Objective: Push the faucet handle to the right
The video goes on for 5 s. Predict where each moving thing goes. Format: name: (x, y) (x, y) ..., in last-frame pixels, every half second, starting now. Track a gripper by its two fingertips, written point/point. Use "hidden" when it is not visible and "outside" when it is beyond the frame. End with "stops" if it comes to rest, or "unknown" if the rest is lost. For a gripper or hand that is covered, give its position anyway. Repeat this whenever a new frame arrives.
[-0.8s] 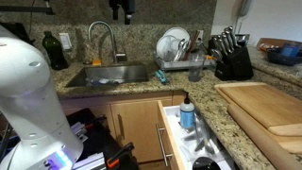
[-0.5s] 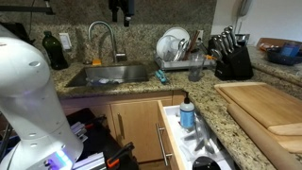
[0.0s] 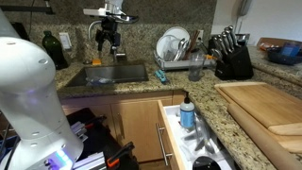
gripper: (112, 54)/(101, 51) (114, 58)/(103, 55) (114, 61)/(104, 59) (116, 61)/(106, 59) (122, 58)/(113, 55) (127, 53)/(118, 51) (127, 49)/(118, 47) (127, 50)/(118, 48) (128, 49)/(119, 47) (128, 48)/(119, 46) (130, 48)/(121, 46)

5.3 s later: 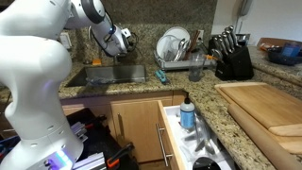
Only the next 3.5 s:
gripper: (130, 45)/(122, 43) (132, 46)/(124, 44) (133, 46)/(125, 44) (131, 38)/(123, 36) (129, 42)/(121, 39) (130, 47)/(122, 44) (131, 50)/(123, 47) (135, 48)/(127, 45)

